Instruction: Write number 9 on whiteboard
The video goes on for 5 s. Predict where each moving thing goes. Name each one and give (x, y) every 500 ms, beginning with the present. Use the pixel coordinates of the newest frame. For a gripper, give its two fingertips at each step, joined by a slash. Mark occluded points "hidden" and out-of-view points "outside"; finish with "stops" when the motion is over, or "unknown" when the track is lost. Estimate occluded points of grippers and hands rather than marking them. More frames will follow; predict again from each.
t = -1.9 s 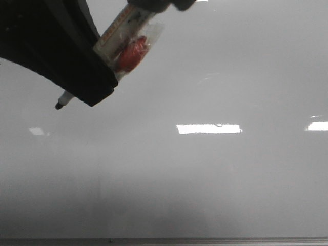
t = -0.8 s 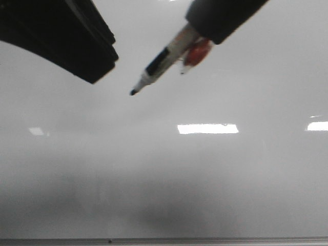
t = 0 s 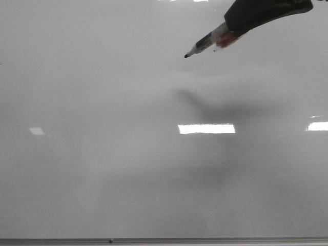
black whiteboard marker with red attachment: (220, 35) (181, 40) (176, 84) (204, 45) (205, 41) (209, 125) (161, 91) (112, 57) (89, 59) (86, 61) (63, 60)
robot's left gripper: outside outside outside outside outside outside outside (32, 10)/(31, 25) (101, 28)/(99, 39) (100, 30)/(99, 34) (72, 44)/(73, 47)
robot's right gripper: (242, 14)/(251, 16) (198, 25)/(206, 27) (193, 69)/(201, 70) (219, 27)/(228, 29) (219, 16)/(227, 18) (225, 104)/(233, 105) (205, 70)/(212, 69) (141, 21)/(146, 20) (126, 21)/(129, 19) (124, 19)/(128, 17) outside

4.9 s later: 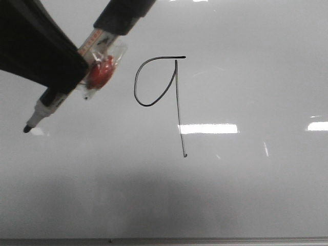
black whiteboard marker with red attachment: (83, 63) (2, 51) hidden hidden hidden hidden hidden hidden hidden hidden hidden
robot's left gripper: (91, 38)/(91, 42) outside outside outside outside outside outside outside outside outside outside

